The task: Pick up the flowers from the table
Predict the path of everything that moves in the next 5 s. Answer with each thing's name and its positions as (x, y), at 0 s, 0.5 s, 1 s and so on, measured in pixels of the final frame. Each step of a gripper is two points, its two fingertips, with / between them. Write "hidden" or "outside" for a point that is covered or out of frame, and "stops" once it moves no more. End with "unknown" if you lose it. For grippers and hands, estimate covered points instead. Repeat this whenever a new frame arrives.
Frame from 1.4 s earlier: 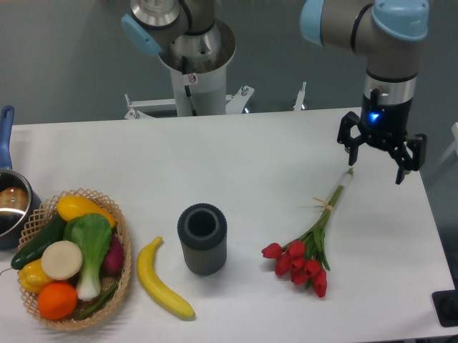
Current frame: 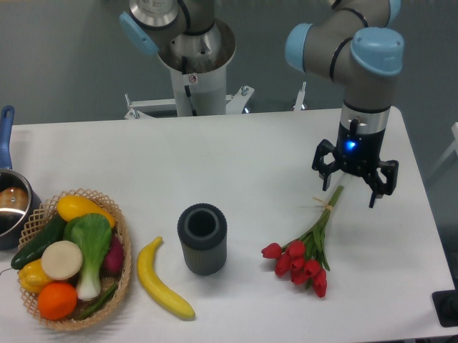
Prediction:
red tulip bouquet: (310, 242) (310, 242) (310, 242) (310, 242) (310, 242) (310, 242) (306, 241) (303, 239) (307, 237) (307, 230) (304, 220)
gripper: (371, 203)/(328, 188) (354, 221)/(314, 204) (345, 235)/(307, 218) (341, 232)/(307, 212) (332, 233)/(300, 213) (331, 232)/(299, 212) (324, 230)/(303, 218) (318, 228)/(307, 222) (323, 226)/(315, 222) (324, 222)/(314, 219) (314, 217)/(303, 213)

